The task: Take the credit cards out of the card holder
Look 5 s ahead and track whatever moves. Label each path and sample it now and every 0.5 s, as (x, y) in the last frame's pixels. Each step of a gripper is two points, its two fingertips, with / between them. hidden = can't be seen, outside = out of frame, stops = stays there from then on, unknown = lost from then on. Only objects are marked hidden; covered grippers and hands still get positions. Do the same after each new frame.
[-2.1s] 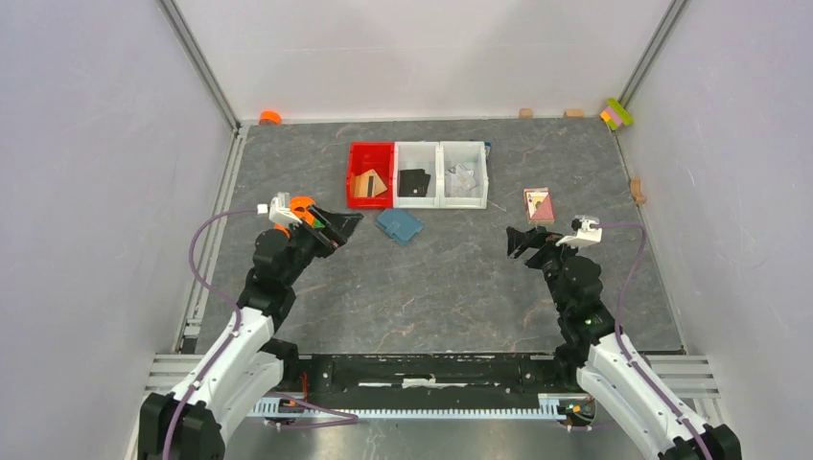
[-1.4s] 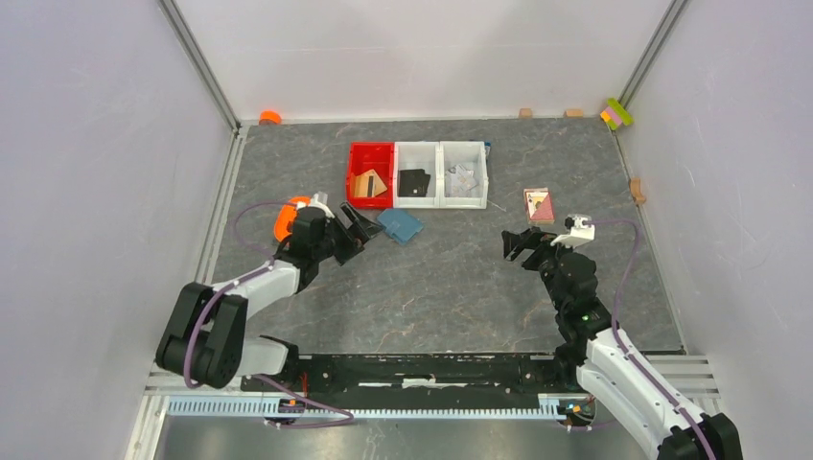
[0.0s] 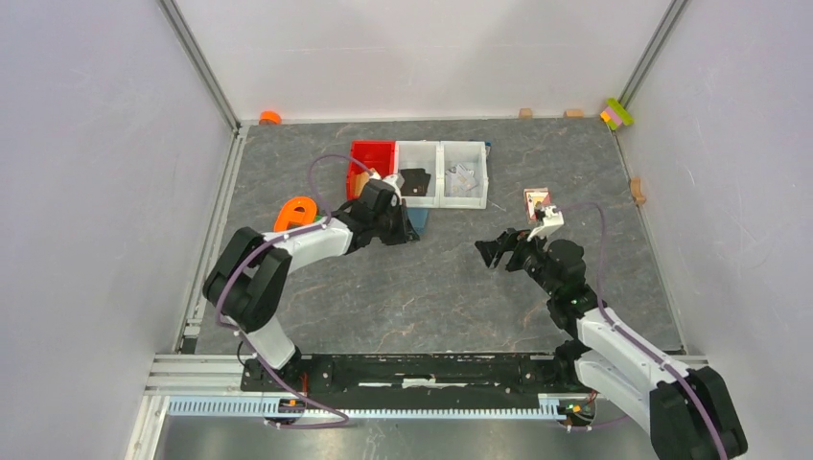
blue card holder: (408, 221) (408, 220) (408, 220) (429, 229) (455, 249) (460, 262) (454, 262) (450, 260) (451, 257) hidden hidden
robot's left gripper: (416, 237)/(416, 237) (394, 228)/(407, 227) (376, 221)/(393, 218) (406, 223)/(406, 223) (439, 245)/(444, 245) (430, 244)/(441, 245) (436, 254)/(447, 255) (424, 254)/(438, 257) (418, 240)/(434, 245) (435, 258)/(452, 275) (453, 260)/(467, 281)
robot's right gripper: (478, 241)/(503, 238) (470, 249)/(493, 244) (469, 247)/(492, 242) (468, 247)/(491, 242) (470, 245)/(494, 242) (474, 252)/(496, 255) (467, 263)/(471, 264) (466, 253)/(466, 253) (467, 248)/(467, 248) (470, 245)/(470, 245) (475, 243)/(485, 244)

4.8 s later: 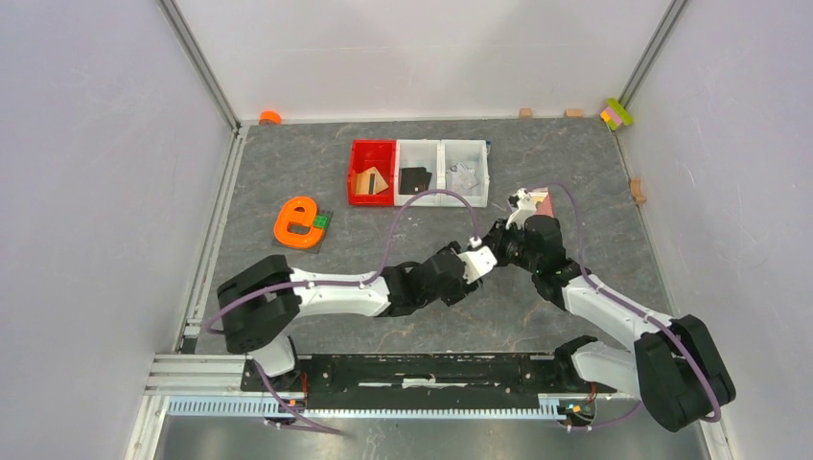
robot's left gripper: (450, 260)/(463, 281) (465, 255)/(481, 281) (465, 258)/(479, 284) (466, 263)/(466, 263) (457, 258)/(457, 258) (446, 245)/(446, 245) (426, 237)/(426, 237) (416, 243)/(430, 243) (429, 251)/(440, 253) (436, 250)/(436, 250) (428, 249)/(443, 252)
robot's right gripper: (470, 246)/(471, 246) (505, 228)/(536, 239) (547, 228)/(573, 249) (547, 228)/(572, 248) (507, 235)/(536, 245) (480, 239)/(507, 239) (476, 243)/(501, 241) (463, 251)/(485, 248) (452, 261)/(465, 258) (452, 264)/(459, 263) (456, 258)/(456, 258)

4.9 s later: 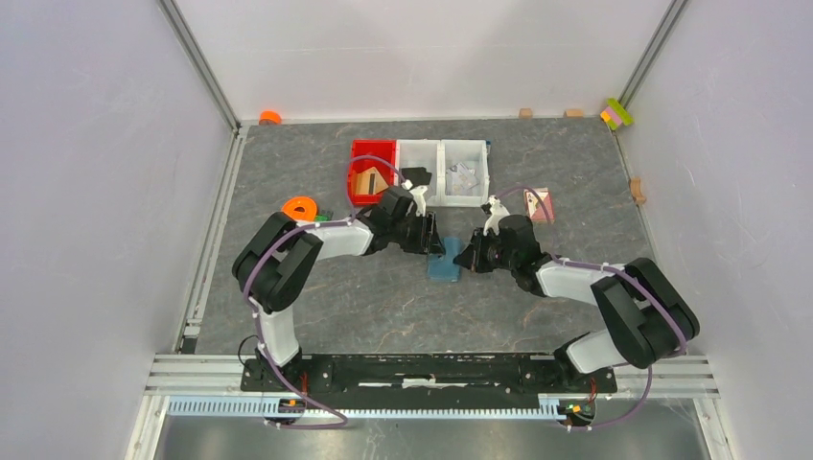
robot's left gripper: (433, 250)/(444, 252) (430, 249)/(450, 259) (425, 247)/(442, 256) (433, 250)/(435, 250) (402, 244)/(416, 245) (426, 247)/(448, 257) (435, 250)/(435, 250) (410, 244)/(419, 245) (412, 246)/(426, 248) (418, 251)/(428, 253) (427, 251)/(427, 251)
robot's right gripper: (456, 259)/(456, 259) (456, 258)/(456, 258) (458, 257)/(458, 257) (456, 253)/(456, 253) (457, 256)/(457, 256) (457, 256)/(457, 256) (456, 256)/(456, 256) (457, 257)/(457, 257) (458, 258)/(458, 258) (458, 258)/(459, 258) (453, 262)/(475, 259)

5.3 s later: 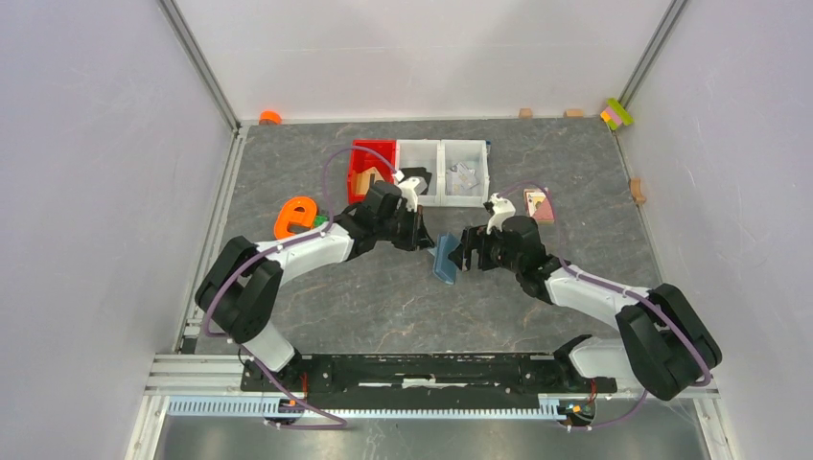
robot's left gripper: (433, 244)/(433, 244) (433, 246)/(433, 246) (429, 245)/(429, 245) (433, 245)/(433, 245) (432, 245)/(432, 245) (428, 246)/(428, 246) (422, 241)/(422, 241) (418, 247)/(418, 247) (422, 243)/(422, 243) (422, 236)/(422, 236) (412, 236)/(412, 236)
robot's right gripper: (451, 255)/(476, 249) (452, 253)/(480, 246) (458, 234)/(488, 230) (444, 259)/(470, 251) (451, 254)/(466, 250) (470, 246)/(478, 244) (465, 252)/(490, 247) (462, 253)/(485, 248) (455, 259)/(473, 253) (448, 254)/(473, 245) (448, 254)/(471, 246)

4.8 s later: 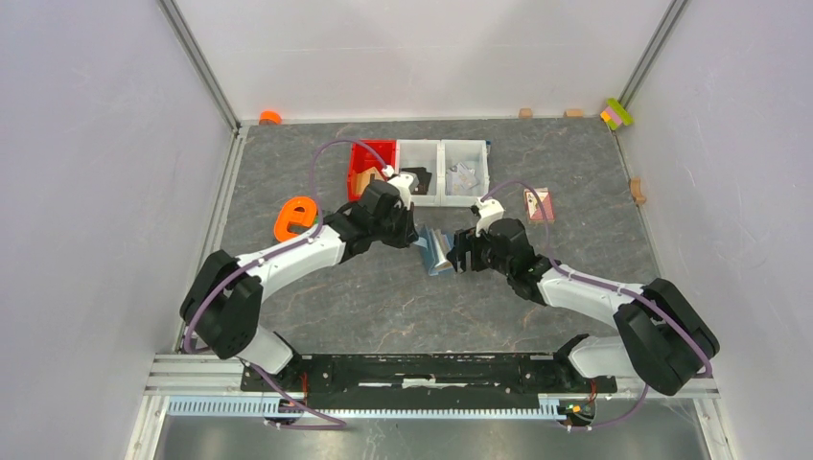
robot's left gripper: (416, 236)/(416, 236) (399, 238)/(399, 238) (389, 245)/(389, 245) (393, 250)/(393, 250) (407, 256)/(407, 256) (407, 253)/(422, 260) (401, 248)/(426, 253) (398, 245)/(424, 246) (414, 252)/(429, 251) (422, 249)/(422, 249) (417, 243)/(417, 243)

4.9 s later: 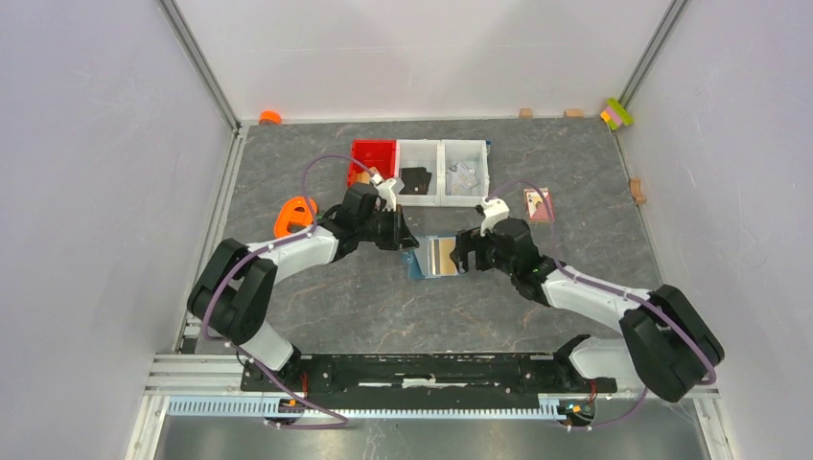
robot's right gripper: (452, 254)/(481, 244) (450, 263)/(476, 255) (441, 257)/(460, 252) (441, 263)/(457, 260) (441, 257)/(459, 255) (445, 264)/(454, 264) (442, 264)/(451, 262) (435, 263)/(451, 259) (436, 262)/(449, 257) (433, 263)/(444, 257) (429, 268)/(442, 263)

